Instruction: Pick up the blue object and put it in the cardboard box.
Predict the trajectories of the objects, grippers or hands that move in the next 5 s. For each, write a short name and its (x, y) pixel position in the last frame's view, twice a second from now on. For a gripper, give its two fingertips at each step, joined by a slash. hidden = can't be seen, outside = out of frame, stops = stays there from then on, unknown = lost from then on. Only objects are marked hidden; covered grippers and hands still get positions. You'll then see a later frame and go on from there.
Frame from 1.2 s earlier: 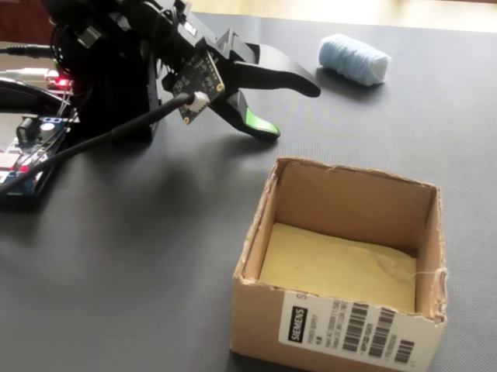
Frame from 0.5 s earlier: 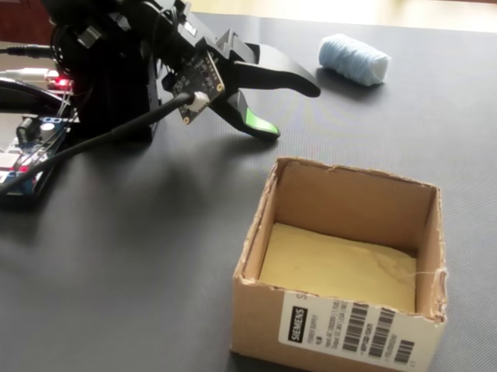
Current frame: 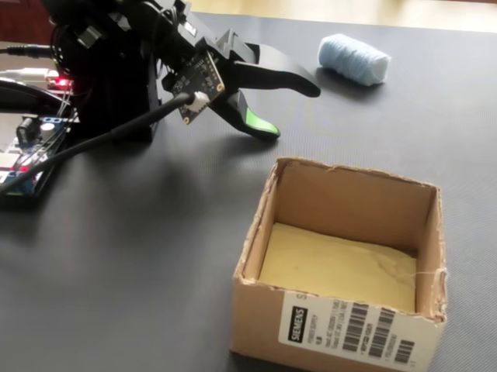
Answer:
light blue yarn spool: (354, 60) (354, 60) (354, 60) (354, 60) (354, 60) (354, 60) (354, 60) (356, 59) (357, 59) (365, 50) (384, 36)
black robot gripper: (276, 136)/(318, 93) (276, 136)/(318, 93) (276, 136)/(318, 93) (275, 125)/(315, 80) (266, 105)/(299, 55) (269, 68)/(297, 15) (307, 52)/(342, 8) (325, 65)/(366, 30) (330, 75)/(367, 45) (340, 66)/(373, 35) (360, 52)/(393, 16)

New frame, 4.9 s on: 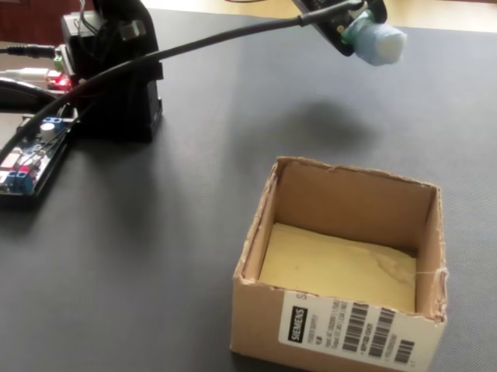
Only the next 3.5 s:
light blue yarn spool: (374, 39) (422, 24) (409, 79) (363, 128) (348, 204) (365, 267) stops
black robot gripper: (349, 54)/(382, 20) (405, 43)/(437, 1) (379, 91)/(435, 53) (333, 131)/(385, 110) (324, 162)/(361, 144) (324, 161)/(358, 130) (302, 152)/(339, 115) (281, 144)/(321, 101)

